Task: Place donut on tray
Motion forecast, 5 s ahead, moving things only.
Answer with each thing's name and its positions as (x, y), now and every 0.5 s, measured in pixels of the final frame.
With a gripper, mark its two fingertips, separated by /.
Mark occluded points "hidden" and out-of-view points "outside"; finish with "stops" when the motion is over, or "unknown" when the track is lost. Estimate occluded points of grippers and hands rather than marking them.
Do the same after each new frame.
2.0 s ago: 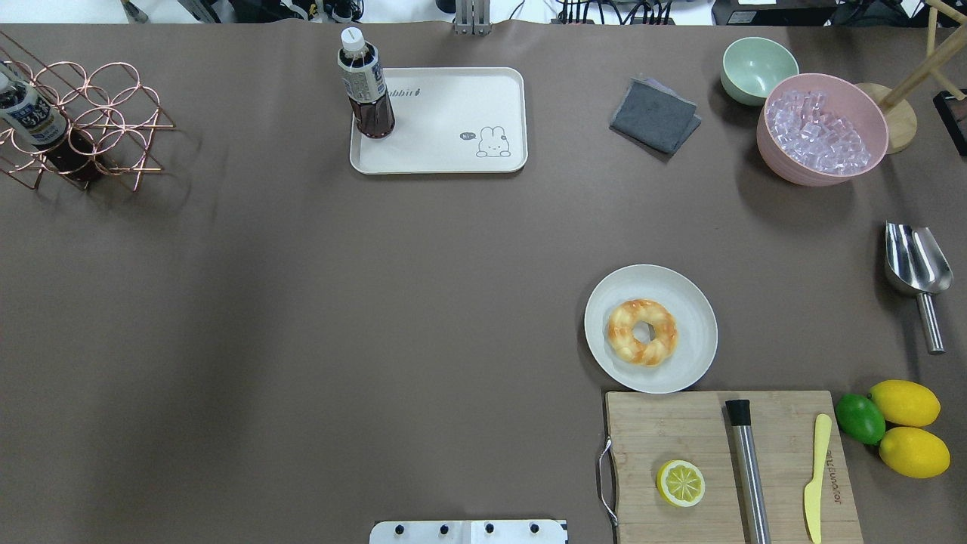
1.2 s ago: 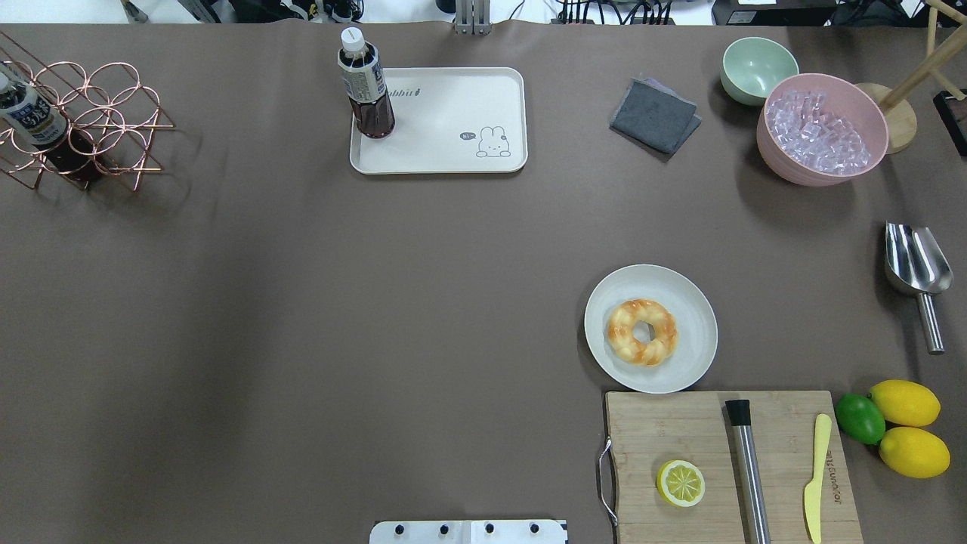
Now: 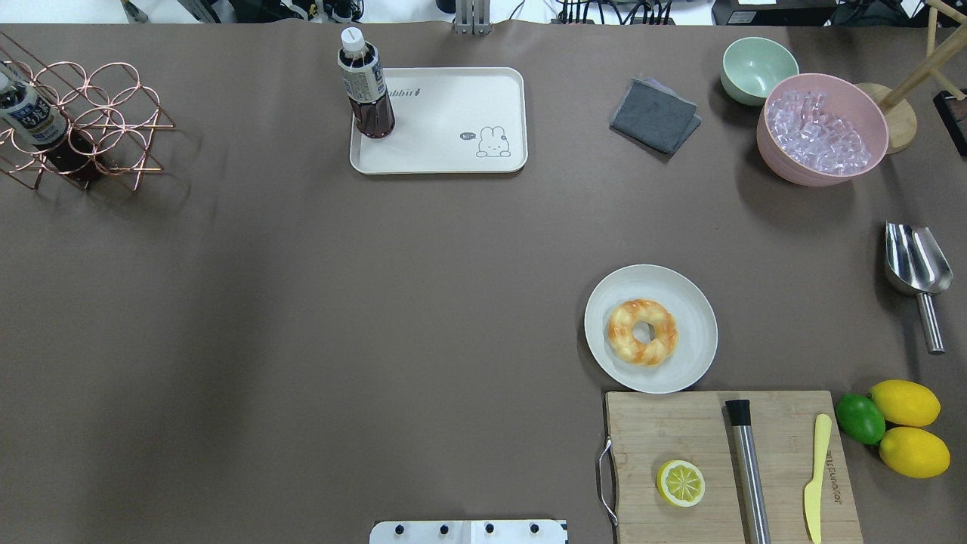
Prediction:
golden donut: (642, 332) (642, 332) (642, 332) (642, 332) (642, 332) (642, 332) (642, 332) (642, 332) (641, 332) (639, 332) (627, 320)
black robot gripper: outside outside outside outside outside (852, 200)/(849, 220) (773, 237)/(774, 256) (694, 274)/(699, 292) (674, 289)/(681, 304) stops

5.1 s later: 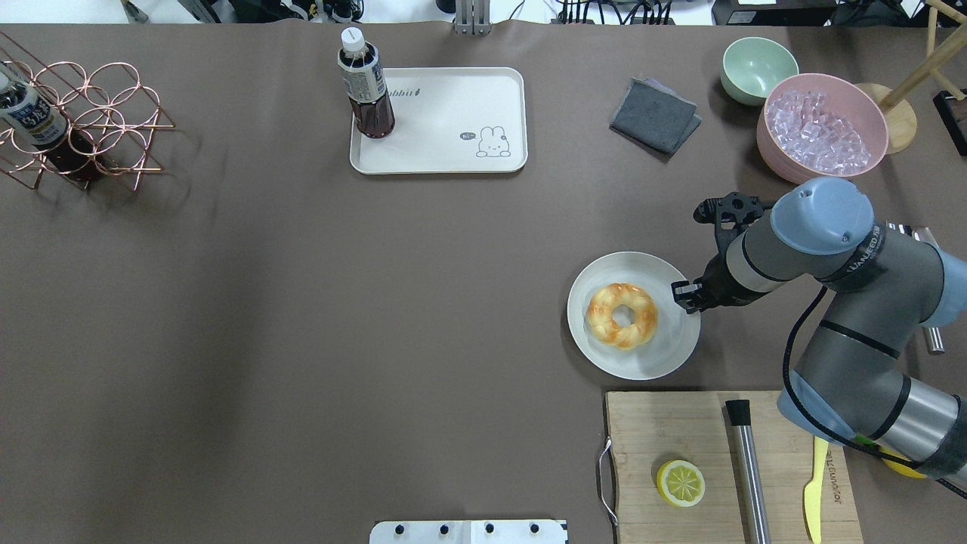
white round plate: (633, 316) (593, 259) (547, 195) (513, 162) (482, 136) (454, 113) stops
golden donut: (623, 316) (584, 259) (539, 193) (507, 161) (476, 135) (450, 112) stops
black robot gripper: (674, 290)/(681, 304) (639, 241)/(644, 251) (596, 187)/(600, 196) (557, 155)/(560, 164) (517, 128)/(521, 137) (483, 104)/(487, 113) (476, 104)/(481, 114) (471, 101)/(475, 114) (467, 89)/(472, 109) (510, 90)/(514, 114) (644, 100)/(642, 124)

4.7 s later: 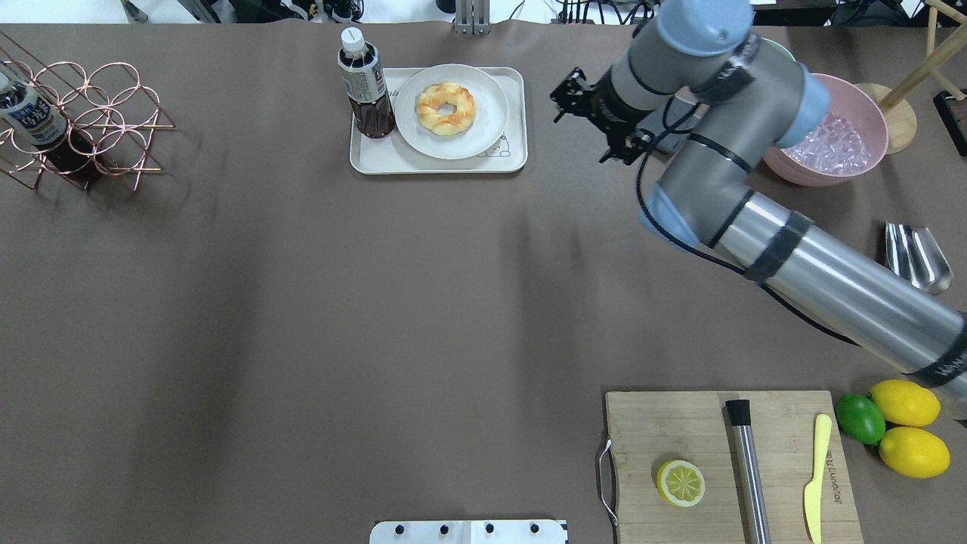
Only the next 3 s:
black robot gripper: (553, 95)/(556, 119) (722, 104)/(715, 128) (813, 142)/(805, 166) (897, 183)/(888, 206) outside outside outside

